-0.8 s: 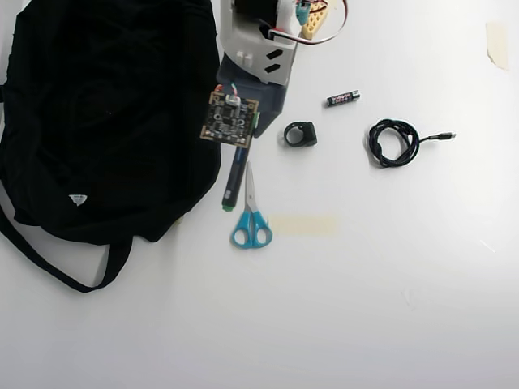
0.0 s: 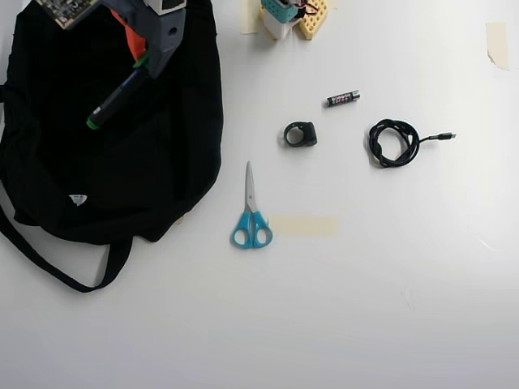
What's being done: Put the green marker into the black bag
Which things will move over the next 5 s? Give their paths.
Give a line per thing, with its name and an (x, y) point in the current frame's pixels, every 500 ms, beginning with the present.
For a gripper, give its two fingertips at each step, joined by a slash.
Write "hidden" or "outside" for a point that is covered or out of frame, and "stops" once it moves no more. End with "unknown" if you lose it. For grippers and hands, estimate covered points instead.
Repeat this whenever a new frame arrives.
green-capped marker: (122, 89) (116, 82) (111, 74) stops
gripper: (142, 81)/(134, 79) (88, 41)/(82, 36) (98, 56)/(80, 45) (246, 111)/(246, 111) (303, 97)/(303, 97) (310, 94)/(310, 94) (305, 97)/(305, 97) (300, 94)/(300, 94) stops

